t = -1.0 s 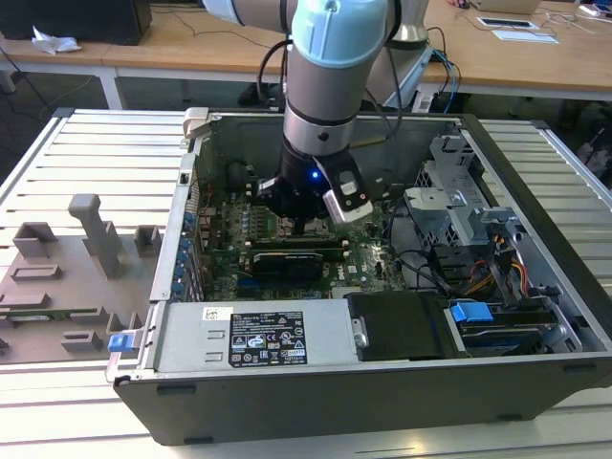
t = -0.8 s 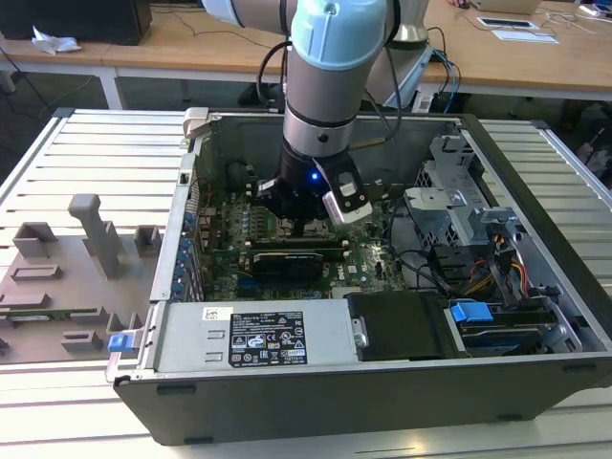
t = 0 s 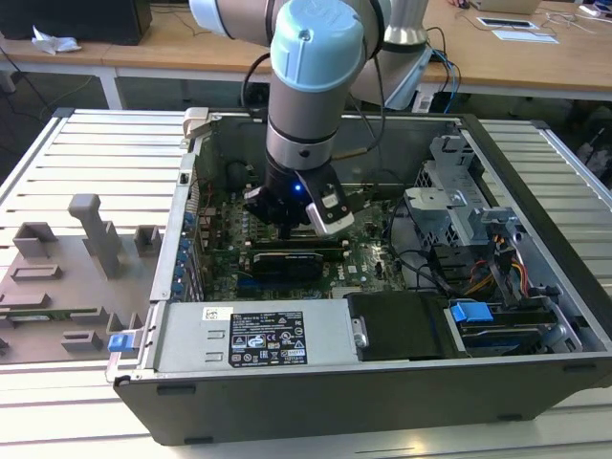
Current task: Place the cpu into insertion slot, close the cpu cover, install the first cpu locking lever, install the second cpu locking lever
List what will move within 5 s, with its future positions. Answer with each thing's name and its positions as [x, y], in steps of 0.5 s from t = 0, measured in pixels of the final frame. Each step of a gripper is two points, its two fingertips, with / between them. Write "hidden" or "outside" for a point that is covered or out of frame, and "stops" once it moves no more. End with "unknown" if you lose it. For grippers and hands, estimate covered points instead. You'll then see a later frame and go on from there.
gripper: [286, 236]/[285, 236] [279, 239]/[278, 239] [274, 239]/[274, 239] [273, 236]/[273, 236] [273, 235]/[273, 235] [273, 238]/[273, 238] [274, 232]/[274, 232] [298, 230]/[298, 230] [304, 226]/[303, 226] [305, 211]/[304, 211] [306, 199]/[305, 199]

